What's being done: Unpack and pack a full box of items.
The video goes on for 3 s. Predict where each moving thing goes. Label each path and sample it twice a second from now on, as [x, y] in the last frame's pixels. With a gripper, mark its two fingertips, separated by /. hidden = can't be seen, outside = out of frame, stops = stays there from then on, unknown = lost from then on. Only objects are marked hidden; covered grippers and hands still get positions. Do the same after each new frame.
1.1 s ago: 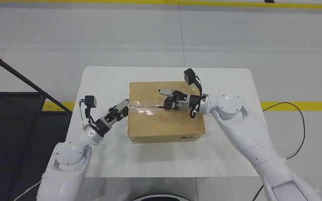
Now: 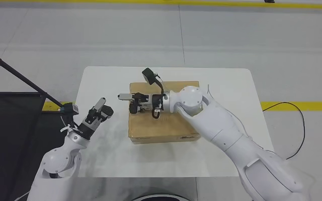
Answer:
robot's left gripper: [109, 108]/[103, 98] [113, 106]/[109, 97] [118, 104]/[115, 94] [120, 103]/[118, 94] [119, 103]/[117, 94] [116, 97]/[113, 86] [106, 94]/[103, 82]
robot's right gripper: [119, 95]/[131, 108] [138, 90]/[144, 106] [161, 89]/[167, 104] [191, 85]/[191, 101] [209, 85]/[204, 103] [225, 87]/[215, 103] [237, 88]/[226, 103]

